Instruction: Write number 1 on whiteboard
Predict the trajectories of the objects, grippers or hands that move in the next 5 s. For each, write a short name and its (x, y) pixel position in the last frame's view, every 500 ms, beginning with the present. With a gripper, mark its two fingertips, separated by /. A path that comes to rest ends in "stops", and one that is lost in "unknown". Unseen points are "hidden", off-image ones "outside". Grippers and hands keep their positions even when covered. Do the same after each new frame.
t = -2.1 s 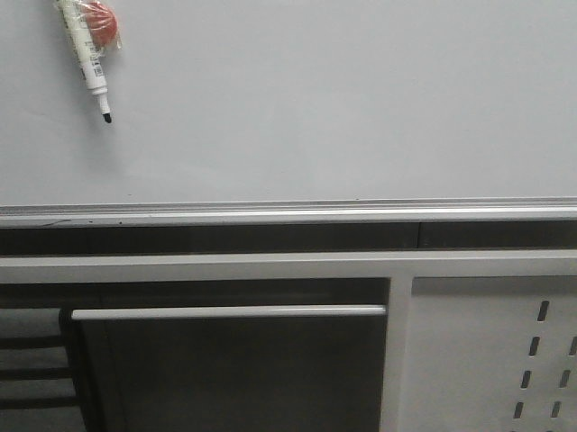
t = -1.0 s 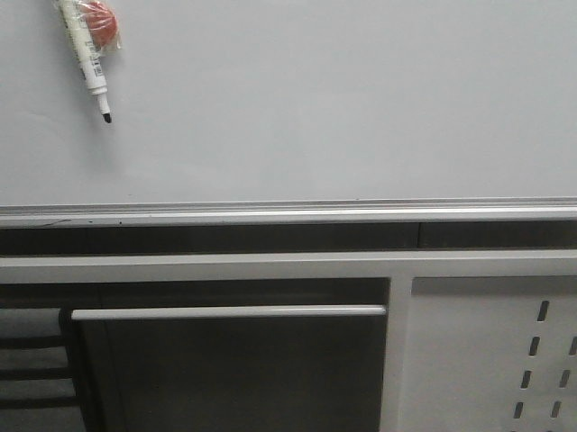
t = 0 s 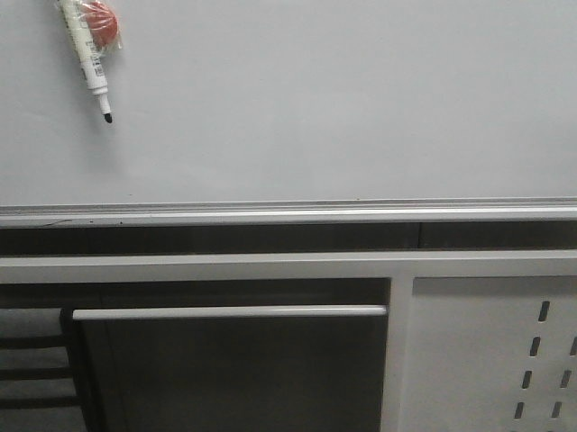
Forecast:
white marker with taped red magnet: (75, 20) (75, 20) (75, 20) (77, 21) (84, 25) (92, 12) (167, 48) (230, 91) (268, 129) (299, 158) (299, 150)
robot's left gripper: outside outside outside (33, 16)/(67, 8) (84, 31)/(117, 26) (96, 28)/(107, 27) (177, 36)/(185, 36) (258, 164)/(263, 172) (289, 196)/(295, 206) (291, 201)/(296, 211) (291, 190)/(296, 199)

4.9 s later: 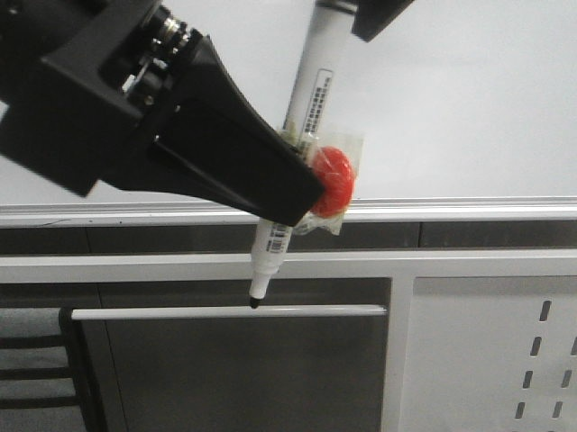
white marker with taped red magnet: (299, 150) (298, 148) (326, 104) (383, 36) (405, 23) (428, 5) (401, 1) (361, 0) (359, 0) (357, 11) (344, 21)
robot's left gripper: (290, 191)/(296, 201) (293, 185)/(299, 194) (208, 60)/(226, 67) outside outside outside outside stops
robot's right gripper: outside outside outside outside outside outside outside outside outside outside (436, 27)/(447, 22)

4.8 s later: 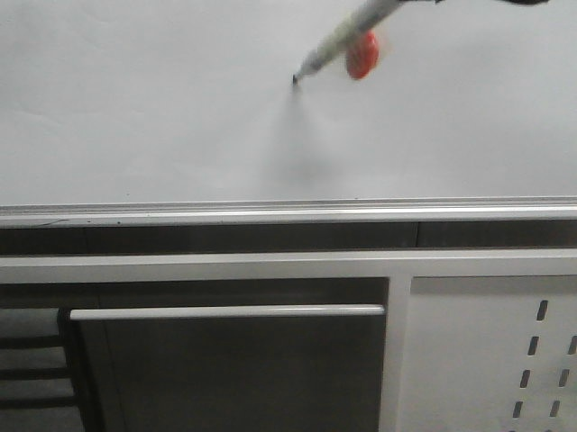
white marker with taped red magnet: (353, 27) (330, 12) (303, 0) (262, 0) (231, 0) (222, 0) (195, 0) (74, 0) (48, 0) (47, 0) (66, 0)
robot's left gripper: outside outside outside (189, 19)/(209, 12) (209, 37)/(231, 36) (224, 41)/(228, 42) (208, 32)/(216, 32) outside outside outside outside
robot's right gripper: outside (425, 28)/(436, 23) outside outside outside outside outside outside stops

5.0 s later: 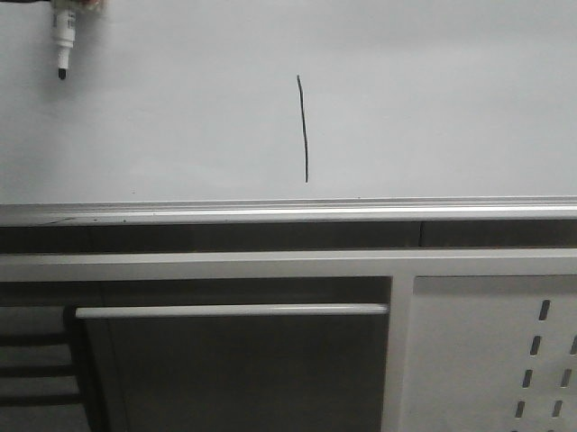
white marker with taped red magnet: (66, 0) (72, 0) (80, 3) stops

